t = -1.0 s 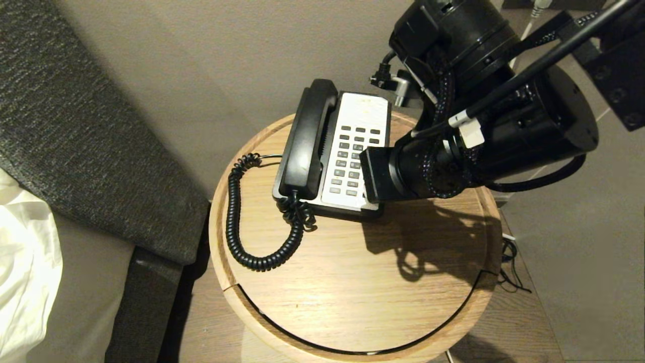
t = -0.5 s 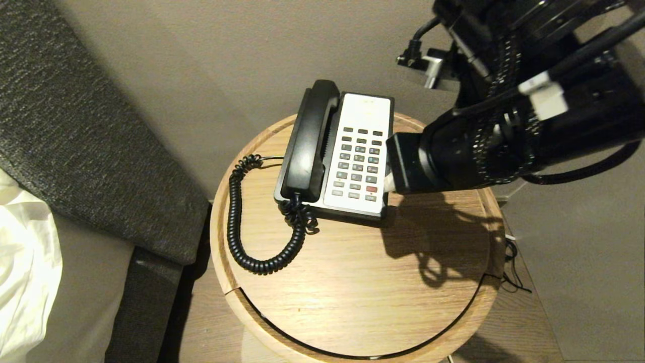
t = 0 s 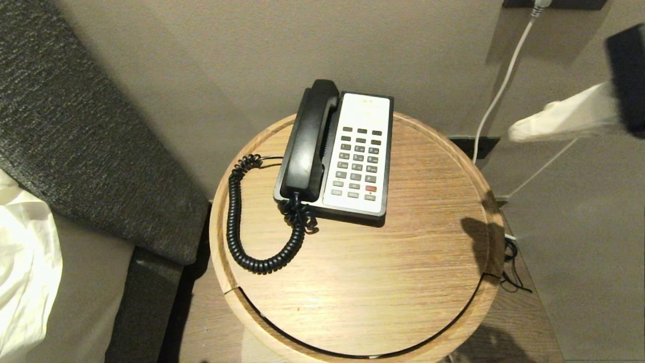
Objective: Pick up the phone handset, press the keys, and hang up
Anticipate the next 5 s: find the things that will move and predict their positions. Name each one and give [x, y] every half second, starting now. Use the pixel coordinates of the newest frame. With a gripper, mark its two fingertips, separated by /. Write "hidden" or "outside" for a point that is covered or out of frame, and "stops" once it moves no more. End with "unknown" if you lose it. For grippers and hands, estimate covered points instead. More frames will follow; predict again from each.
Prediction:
robot's right gripper: [516, 133]/[518, 134] outside outside outside outside outside outside outside outside stops

